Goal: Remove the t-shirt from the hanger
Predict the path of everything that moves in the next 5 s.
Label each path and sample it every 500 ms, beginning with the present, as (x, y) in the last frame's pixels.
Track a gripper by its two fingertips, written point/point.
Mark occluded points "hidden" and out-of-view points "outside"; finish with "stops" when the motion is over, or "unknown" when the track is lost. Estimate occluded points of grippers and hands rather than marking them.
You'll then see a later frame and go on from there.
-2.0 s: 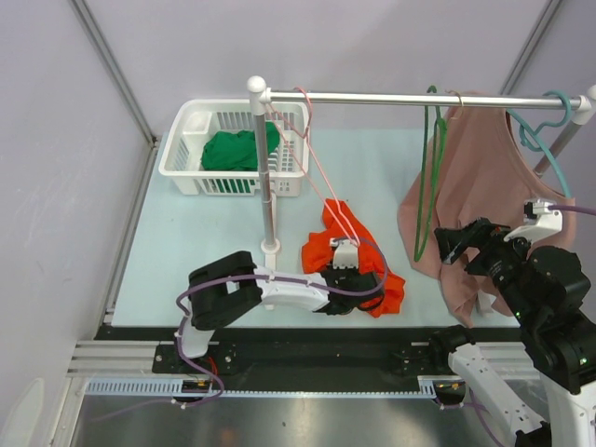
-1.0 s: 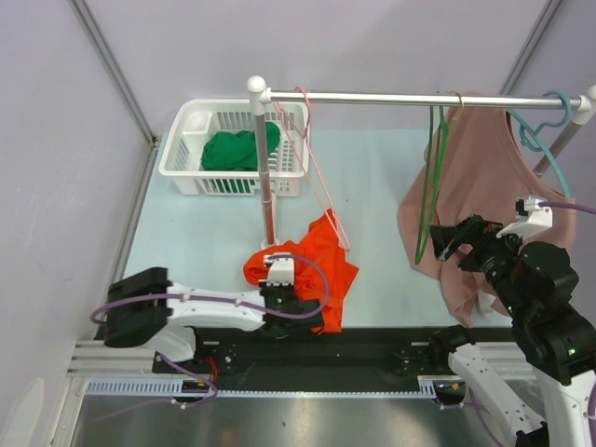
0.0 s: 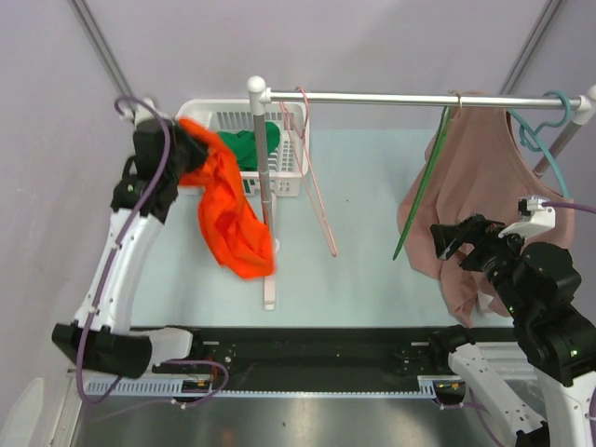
orange t-shirt: (226, 207) (249, 125) (261, 135) (261, 146) stops
dusty pink t-shirt: (482, 207) (482, 207) (482, 207) (482, 207) (482, 207) (480, 208) (478, 209) (477, 210) (470, 203) (461, 198) (458, 214)
teal hanger: (533, 149) (533, 149) (533, 149) (533, 149) (533, 149) (535, 152) (531, 150) (529, 149) (525, 143) (522, 135) (520, 142)
pink wire hanger: (309, 171) (310, 171) (309, 172) (309, 172) (308, 172) (308, 181) (303, 193) (303, 182) (301, 188) (300, 182) (298, 187)
green hanger: (426, 174) (429, 174) (429, 176) (429, 177) (429, 179) (432, 177) (431, 190) (437, 183) (433, 187) (434, 181) (428, 185)
metal clothes rack: (400, 168) (400, 168) (400, 168) (400, 168) (400, 168) (400, 180) stops
robot's left gripper: (203, 143)/(204, 143) (224, 44)/(224, 43) (257, 130)/(257, 130) (241, 141)/(261, 124) (226, 116)/(250, 97) (233, 168)/(261, 159) (220, 194)/(248, 188) (241, 230)/(260, 235) (266, 265)/(277, 279) (280, 281)/(289, 297) (301, 294)/(312, 310)
robot's right gripper: (433, 222)/(467, 229) (441, 217)/(476, 225) (439, 216)/(474, 223) (437, 218)/(471, 225) (440, 224)/(472, 232) (467, 205)/(503, 215) (475, 164)/(516, 178) (534, 145)/(587, 167) (529, 140)/(578, 160) (496, 151)/(529, 164) (487, 152)/(502, 158)

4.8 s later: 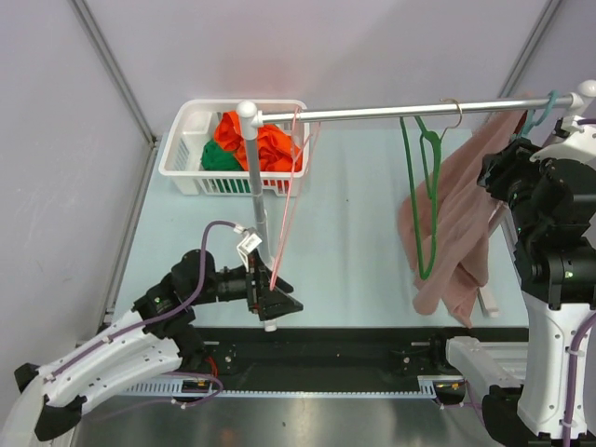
dusty pink t-shirt: (458, 214) (456, 212) (452, 214) (457, 220) (438, 262) (428, 278) (429, 278) (429, 276) (419, 284) (408, 283) (394, 274)
teal hanger: (523, 142) (512, 142) (503, 142) (508, 156) (463, 210) (435, 231) (430, 228) (430, 225) (427, 220) (424, 216) (409, 246)
pink wire hanger: (294, 189) (306, 184) (305, 191) (306, 189) (311, 188) (308, 190) (309, 190) (307, 190) (306, 192) stops
green hanger: (425, 188) (435, 180) (438, 186) (431, 187) (434, 185) (432, 187) (428, 185) stops
robot's left gripper: (293, 288)/(303, 304) (305, 296)/(317, 312) (303, 293)/(317, 308) (305, 293)/(319, 308) (315, 296)/(328, 319) (341, 303)/(360, 333) (396, 309)/(414, 345) (401, 313)/(404, 318) (365, 325)/(365, 325) (332, 327)/(332, 327) (325, 298)/(325, 298)
robot's right gripper: (487, 154)/(507, 161) (493, 154)/(499, 157) (489, 154)/(491, 156) (499, 166)/(501, 167) (452, 221)/(454, 222) (417, 226)/(418, 227) (419, 222)/(419, 223) (418, 221)/(419, 223) (417, 213)/(418, 214) (423, 201)/(424, 202) (404, 227)/(404, 228)

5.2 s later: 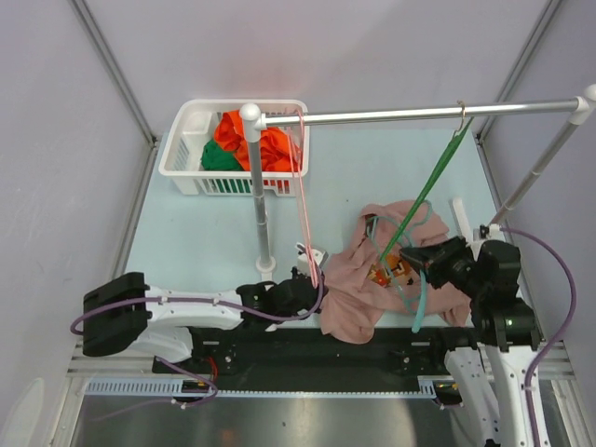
dusty pink t-shirt: (389, 271) (388, 262) (366, 273) (344, 284) (335, 295) (334, 298) (334, 298) (334, 298) (331, 301) (322, 314) (290, 296)
teal hanger: (402, 261) (447, 268) (471, 222) (495, 174) (494, 172) (487, 168) stops
pink wire hanger: (301, 194) (286, 187) (286, 184) (287, 181) (301, 170) (311, 165) (294, 181) (293, 187) (298, 184) (306, 182) (297, 189)
green hanger: (426, 186) (420, 184) (424, 183) (428, 182) (424, 180) (429, 181) (436, 183) stops
robot's left gripper: (326, 288)/(326, 288) (317, 279)/(317, 279) (297, 292)/(297, 292) (284, 290)/(284, 290) (290, 278)/(290, 278) (309, 288)/(309, 288) (319, 296)/(349, 311) (326, 291)/(354, 307) (334, 305)/(334, 305) (321, 327)/(321, 327) (271, 277)/(271, 277)
robot's right gripper: (401, 249)/(402, 251) (441, 254)/(442, 256) (480, 194)/(482, 195) (493, 155)/(495, 156) (478, 164)/(480, 165) (472, 180)/(491, 193) (473, 189)/(493, 200) (474, 190)/(495, 201) (475, 192)/(495, 203) (476, 191)/(496, 202) (468, 188)/(503, 206)

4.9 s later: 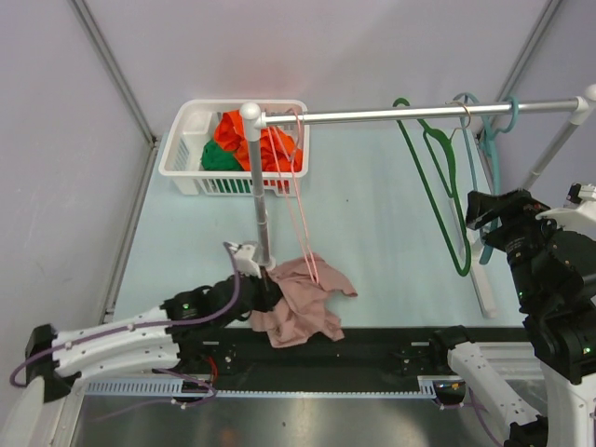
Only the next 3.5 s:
dusty pink t-shirt: (298, 301) (268, 285) (235, 267) (219, 190) (220, 132) (227, 128) (228, 140) (228, 141)
pink wire hanger: (293, 189) (308, 187) (307, 187) (304, 185) (306, 188) (296, 188) (295, 183) (294, 179)
robot's left gripper: (285, 288)/(285, 288) (255, 268)/(255, 268) (222, 244)/(222, 244) (198, 171)/(198, 171) (204, 92)/(204, 92) (224, 124)/(224, 124) (201, 130)/(227, 114) (225, 197)/(253, 188)
robot's right gripper: (472, 189)/(499, 204) (479, 192)/(515, 211) (515, 235)/(545, 257) (517, 261)/(532, 283) (482, 264)/(495, 285) (455, 263)/(470, 283) (423, 260)/(440, 279) (395, 262)/(413, 278)

